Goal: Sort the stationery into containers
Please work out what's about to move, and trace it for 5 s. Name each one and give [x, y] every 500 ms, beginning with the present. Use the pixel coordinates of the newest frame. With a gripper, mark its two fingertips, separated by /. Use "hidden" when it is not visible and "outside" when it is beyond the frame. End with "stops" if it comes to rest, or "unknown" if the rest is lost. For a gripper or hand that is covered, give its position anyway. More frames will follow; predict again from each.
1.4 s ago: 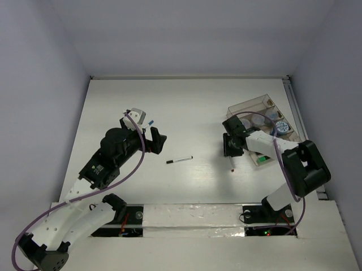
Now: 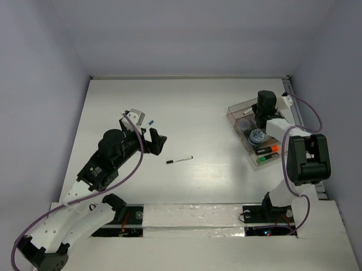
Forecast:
white marker with black cap: [179, 160] [179, 160] [179, 160] [179, 160] [179, 160] [182, 154] [210, 130] [250, 105] [247, 111] [246, 113] [246, 113]
robot's left gripper: [145, 129]/[165, 137] [145, 129]/[165, 136] [143, 128]/[164, 135] [128, 125]/[150, 127] [117, 124]/[141, 123] [117, 124]/[141, 123] [123, 124]/[146, 125] [125, 124]/[147, 125] [126, 124]/[148, 125] [127, 126]/[148, 125] [135, 124]/[151, 124]
robot's right gripper: [260, 105]/[260, 105] [257, 99]/[260, 106] [227, 93]/[236, 96] [177, 151]/[184, 142] [173, 168]/[176, 158] [174, 159]/[175, 157] [208, 106]/[209, 106] [255, 98]/[256, 99] [254, 98]/[259, 105] [233, 86]/[243, 91] [206, 118]/[216, 117]

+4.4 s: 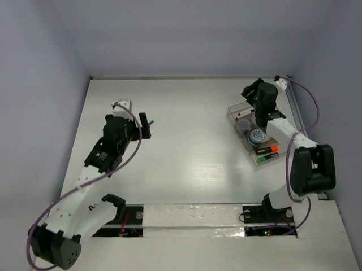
white marker with blue cap: [144, 129] hidden [144, 129] [142, 127] [162, 114] [211, 87] [234, 91] [242, 92] [244, 97] [243, 103] [243, 112]
robot's left gripper: [126, 125]/[148, 124] [133, 126]/[150, 126] [142, 122]/[151, 123] [141, 124]/[146, 125] [154, 121]/[155, 122] [216, 73]/[217, 74] [240, 88]/[241, 89] [247, 84]/[248, 84] [245, 93]/[246, 94] [244, 99]/[245, 100] [237, 100]/[249, 107]
robot's right gripper: [244, 88]/[252, 95] [204, 115]/[214, 115] [213, 126]/[222, 123] [212, 132]/[222, 130] [216, 132]/[227, 129] [238, 131]/[249, 130] [241, 131]/[252, 131] [239, 132]/[251, 132] stops

